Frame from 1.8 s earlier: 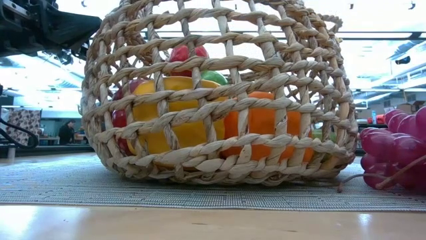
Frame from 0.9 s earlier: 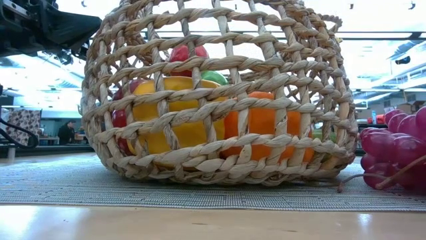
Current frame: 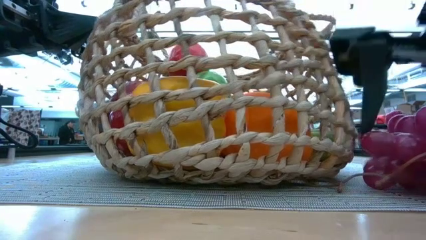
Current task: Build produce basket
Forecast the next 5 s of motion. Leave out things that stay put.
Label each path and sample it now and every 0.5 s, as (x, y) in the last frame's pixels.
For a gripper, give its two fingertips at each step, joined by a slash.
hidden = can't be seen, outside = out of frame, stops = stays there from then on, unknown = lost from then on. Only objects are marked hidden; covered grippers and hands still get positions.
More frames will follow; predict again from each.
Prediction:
purple grape bunch: (401, 148) (402, 148) (403, 137) (407, 95) hidden hidden hidden hidden (196, 12) (189, 39) (176, 74)
woven produce basket: (216, 92) (204, 91) (195, 90) stops
robot's right gripper: outside/(366, 133) outside/(345, 167) outside/(377, 178) outside/(398, 116) outside outside outside outside (166, 8)/(173, 23) (183, 16)/(182, 37) outside/(193, 20)

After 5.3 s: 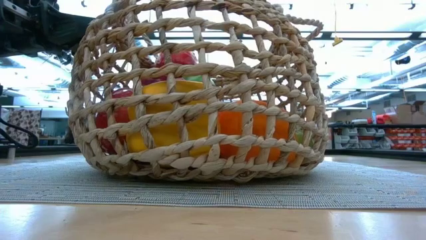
robot's left gripper: (104, 28)/(102, 26) (104, 28)/(102, 26) (104, 28)/(103, 26) (104, 28)/(102, 26) (104, 28)/(102, 26) (104, 28)/(102, 26) (95, 27)/(92, 24) (78, 58)/(75, 56) stops
robot's right gripper: outside outside outside outside outside/(358, 13) outside/(349, 9) stops

